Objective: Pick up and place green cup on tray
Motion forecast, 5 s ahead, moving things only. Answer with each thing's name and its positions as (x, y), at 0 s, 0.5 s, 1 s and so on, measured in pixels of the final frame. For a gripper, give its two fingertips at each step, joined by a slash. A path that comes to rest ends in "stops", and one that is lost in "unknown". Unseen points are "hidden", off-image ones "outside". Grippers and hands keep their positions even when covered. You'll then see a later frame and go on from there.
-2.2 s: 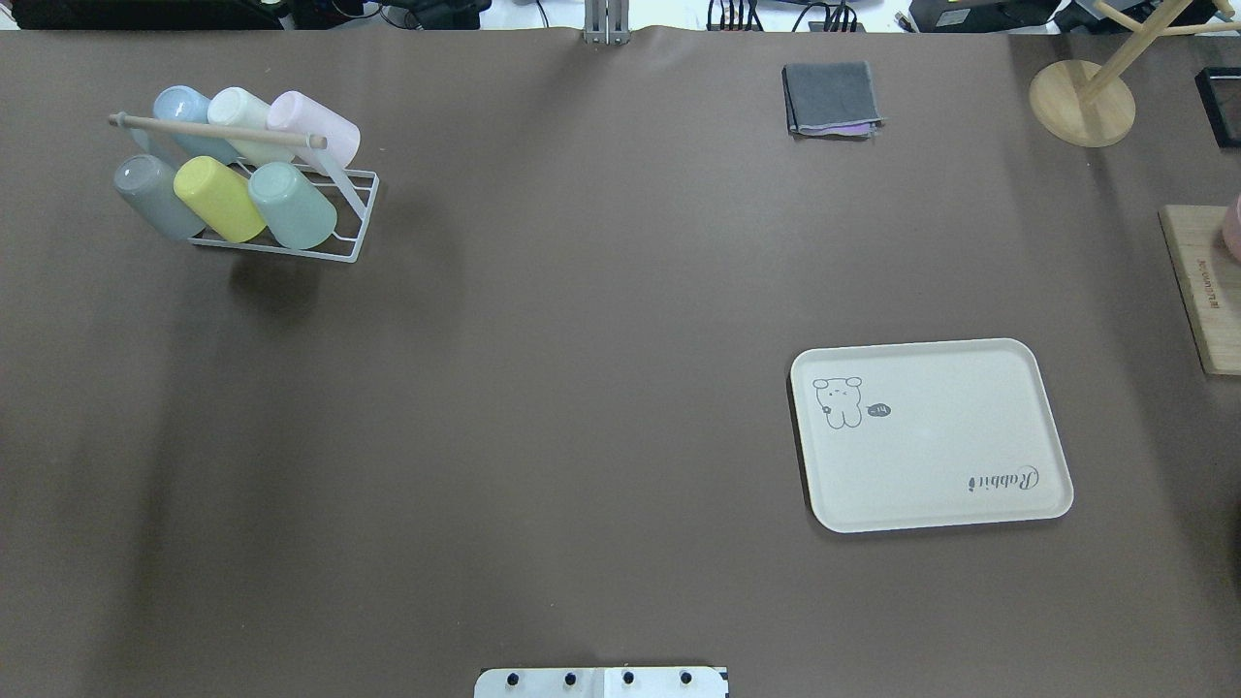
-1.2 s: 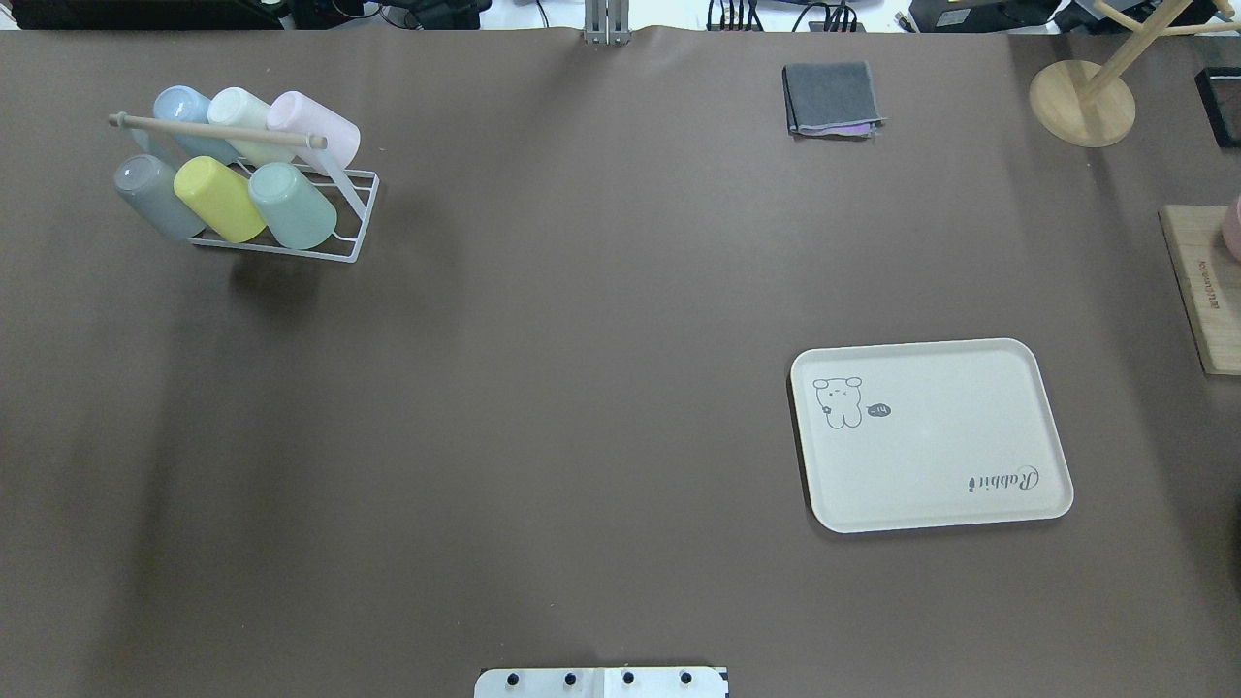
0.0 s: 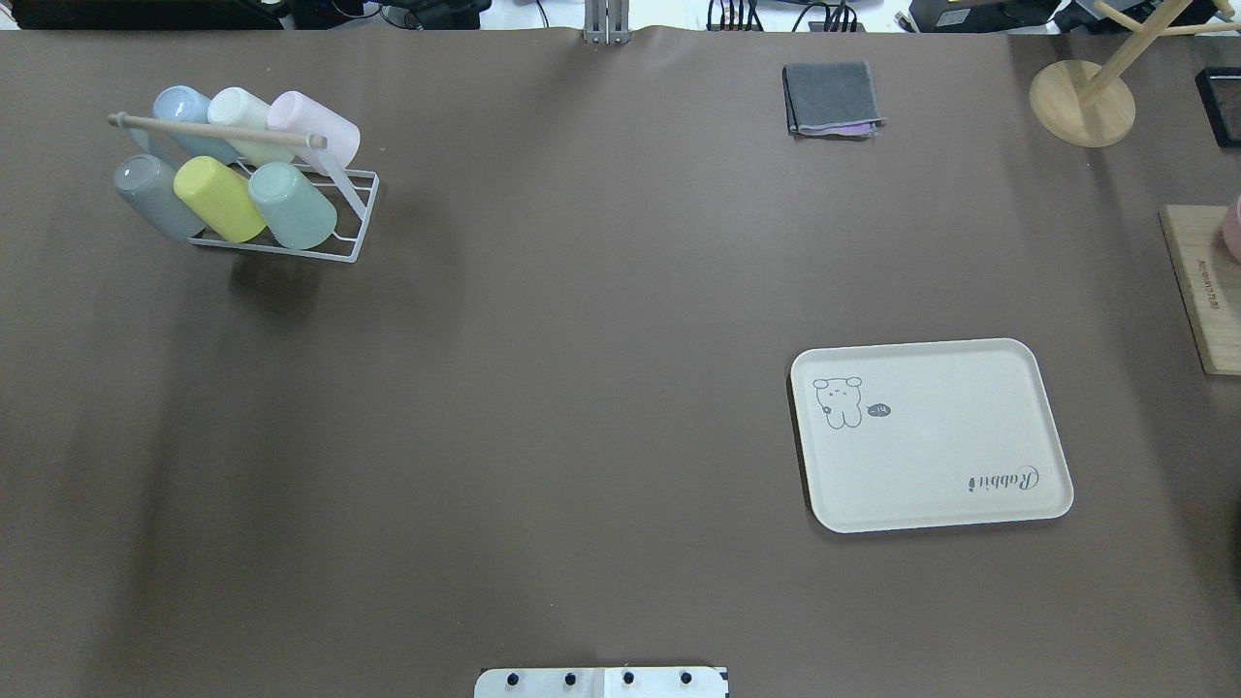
robot's left gripper: outside outside outside outside (111, 215)/(198, 228) (210, 241)/(267, 309) (265, 230)/(275, 316) (290, 216)/(255, 285) (297, 205)/(234, 252) (314, 213)/(244, 250) (312, 217)/(241, 251)
robot's right gripper: outside outside outside (1181, 289)/outside (1088, 341)/(1148, 347) (1057, 381)/(1115, 381) (1035, 413)/(1092, 411) (1027, 428)/(1077, 425) (1034, 433)/(1078, 431) (1032, 431)/(1070, 430) (1030, 430)/(1065, 429)

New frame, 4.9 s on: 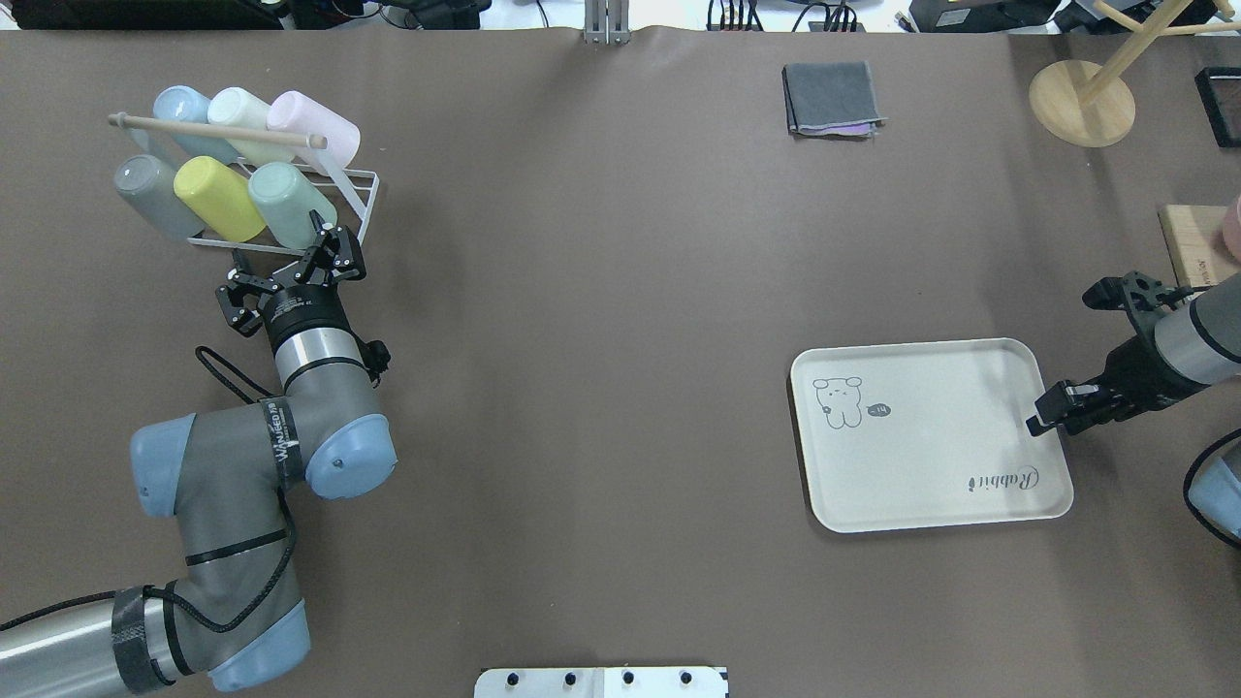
green cup: (293, 205) (293, 205) (291, 204) (288, 203) (285, 202) (282, 200) (276, 195) (268, 188) (262, 178) (260, 167) (258, 156)
white rabbit tray: (931, 434) (931, 434) (925, 435) (917, 436) (900, 433) (822, 377) (721, 354) (623, 343) (594, 353) (587, 369) (579, 386)
robot's left gripper: (313, 216)/(242, 251) (318, 215)/(247, 248) (324, 213)/(255, 243) (319, 200)/(251, 230) (316, 189)/(246, 219) (316, 184)/(247, 211) (305, 179)/(253, 200) (296, 172)/(244, 193) (295, 165)/(241, 185) (297, 158)/(241, 177) (293, 141)/(235, 161)
robot's right gripper: (1030, 430)/(1065, 429) (1032, 430)/(1067, 429) (1036, 431)/(1056, 430) (1035, 426)/(1037, 426) (1020, 422)/(1022, 422) (953, 379)/(955, 380) (839, 344)/(841, 344) (753, 351)/(756, 352) (708, 355)/(710, 356) (698, 382)/(700, 382) (703, 389)/(706, 390)

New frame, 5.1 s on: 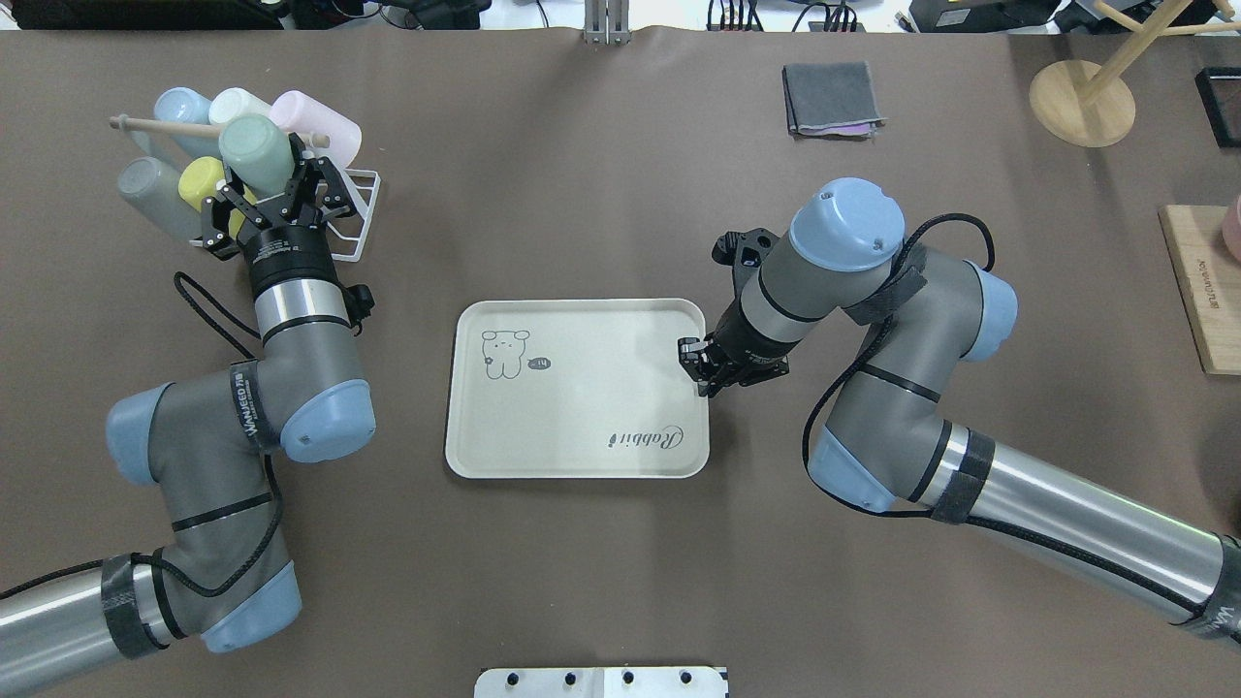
green cup: (258, 155) (241, 108) (307, 98) (411, 152) (485, 216) (559, 280) (582, 323) (586, 340) (593, 348) stops
robot's left gripper: (291, 137)/(231, 156) (274, 91)/(213, 113) (326, 50)/(285, 87) (410, 111)/(406, 168) (492, 182)/(508, 239) (558, 265)/(579, 317) (576, 313)/(598, 359) (580, 331)/(602, 374) (584, 342)/(606, 384) (590, 338)/(613, 380) (585, 330)/(613, 382)
robot's right gripper: (704, 390)/(706, 390) (705, 390)/(707, 390) (688, 386)/(727, 390) (700, 346)/(766, 353) (811, 267)/(876, 271) (934, 215)/(1003, 213) (1086, 192)/(1164, 183) outside outside stops

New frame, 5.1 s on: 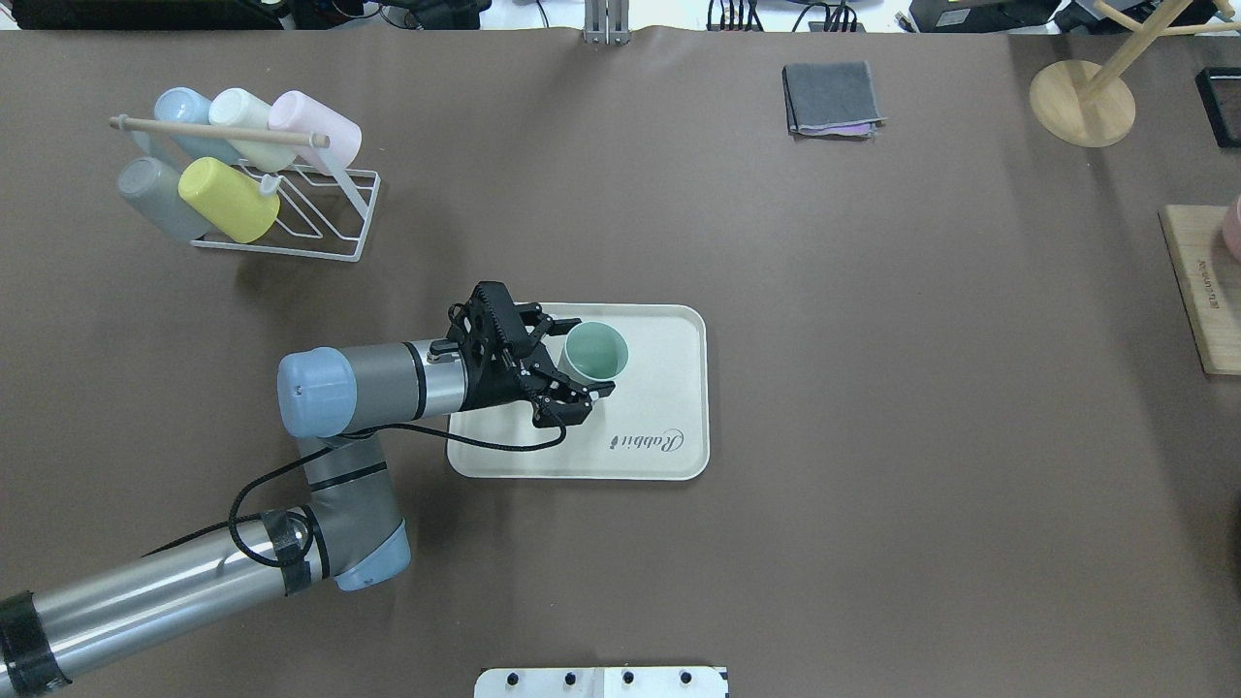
robot's left gripper: (584, 329)/(612, 384) (581, 327)/(611, 385) (574, 309)/(604, 370) (597, 275)/(635, 339) (633, 231)/(685, 296) (498, 94)/(563, 151) (249, 31)/(329, 73) (31, 101)/(114, 114) outside outside outside

